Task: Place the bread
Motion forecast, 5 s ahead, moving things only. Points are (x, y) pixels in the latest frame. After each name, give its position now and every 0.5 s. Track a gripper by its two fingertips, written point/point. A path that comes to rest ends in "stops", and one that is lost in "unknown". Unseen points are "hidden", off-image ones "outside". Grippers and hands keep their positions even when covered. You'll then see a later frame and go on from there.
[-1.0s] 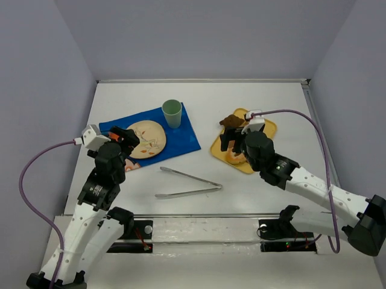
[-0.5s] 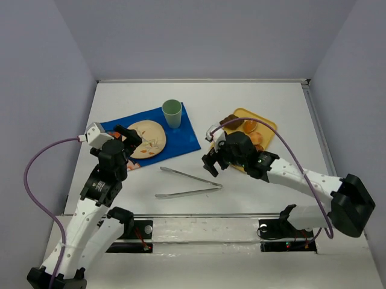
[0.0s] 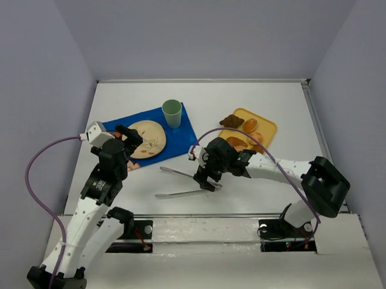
metal tongs: (188, 184) (188, 184) (188, 183) (189, 175) (201, 157) (235, 143) (255, 134) (256, 134) (247, 135) (206, 138) (167, 141)
orange oval bread roll: (250, 125) (250, 125) (250, 125) (250, 125) (251, 125) (252, 124) (252, 123) (253, 123) (242, 124) (194, 130) (148, 135)
robot's right gripper: (201, 187)/(207, 169) (198, 191)/(205, 172) (194, 194)/(200, 176) (196, 186)/(197, 181) (208, 159)/(211, 157) (250, 142)/(256, 143) (252, 137)/(265, 139) (254, 138)/(265, 140) (258, 133)/(264, 134) (192, 136)/(195, 131) (171, 147)/(177, 142)

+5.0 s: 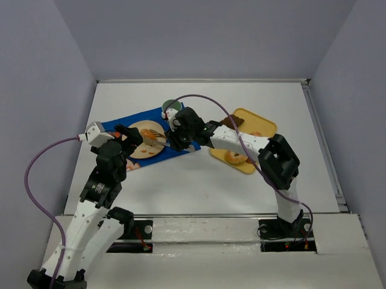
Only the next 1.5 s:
metal tongs: (167, 141) (173, 157) (181, 175) (183, 184)
robot's right gripper: (171, 147)/(177, 142) (171, 141)/(178, 133) (191, 177)/(194, 168) (190, 186)/(195, 167)

